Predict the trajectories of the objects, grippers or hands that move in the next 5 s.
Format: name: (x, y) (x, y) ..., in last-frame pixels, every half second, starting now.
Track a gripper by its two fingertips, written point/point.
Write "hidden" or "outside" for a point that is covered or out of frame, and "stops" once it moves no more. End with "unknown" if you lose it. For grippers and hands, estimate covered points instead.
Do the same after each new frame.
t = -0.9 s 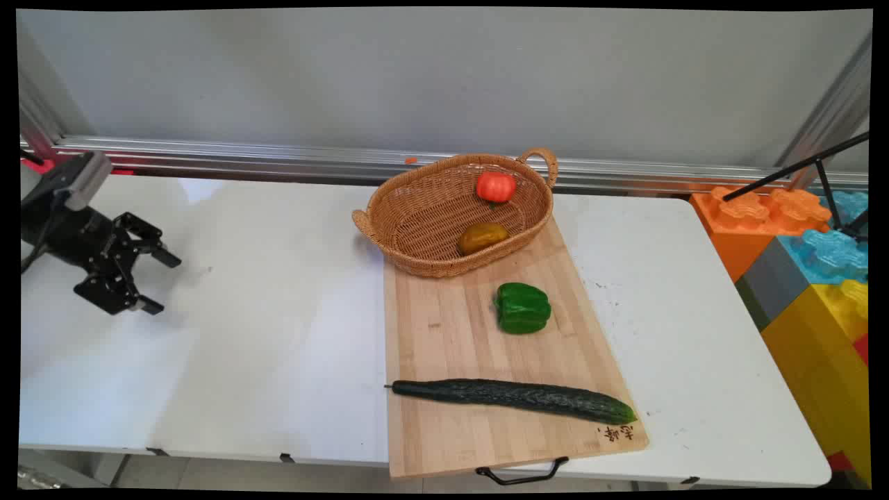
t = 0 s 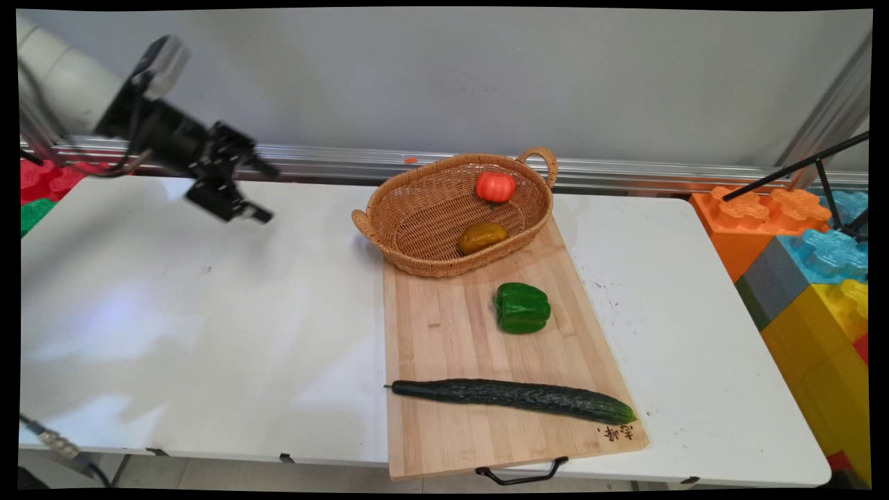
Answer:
yellow-brown potato: (482, 239) (482, 239) (482, 239) (482, 239) (482, 239) (482, 239) (482, 239) (484, 229) (486, 217) (487, 205) (459, 196)
black robot gripper: (269, 218)/(276, 174) (354, 184)/(359, 144) (408, 185)/(409, 149) (440, 201)/(440, 171) (455, 214)/(450, 188) (467, 228)/(462, 205) (477, 238)/(470, 215) (479, 232)/(472, 208) (481, 224)/(473, 199) (483, 216)/(474, 190) (454, 210)/(442, 182)

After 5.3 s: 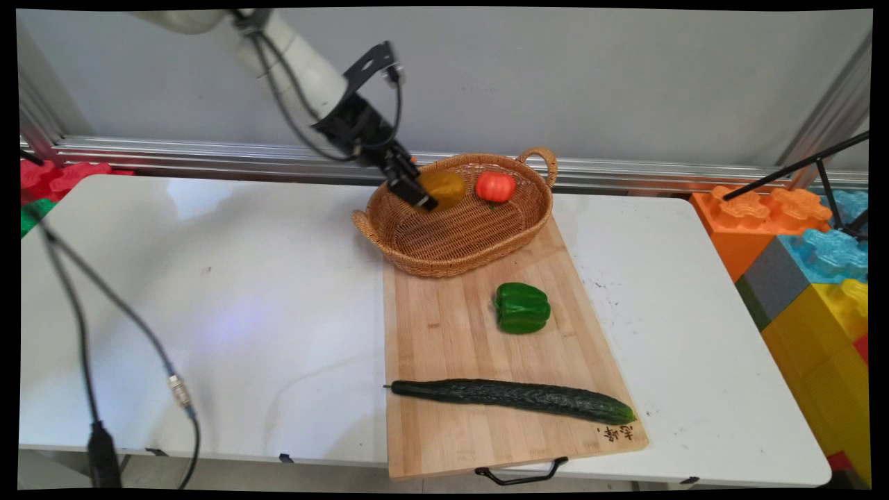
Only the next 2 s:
yellow-brown potato: (439, 190) (438, 232) (438, 274) (440, 295) (443, 317)
black robot gripper: (433, 207)/(420, 176) (431, 251)/(420, 219) (429, 294)/(421, 261) (432, 317)/(426, 281) (435, 339)/(431, 300)

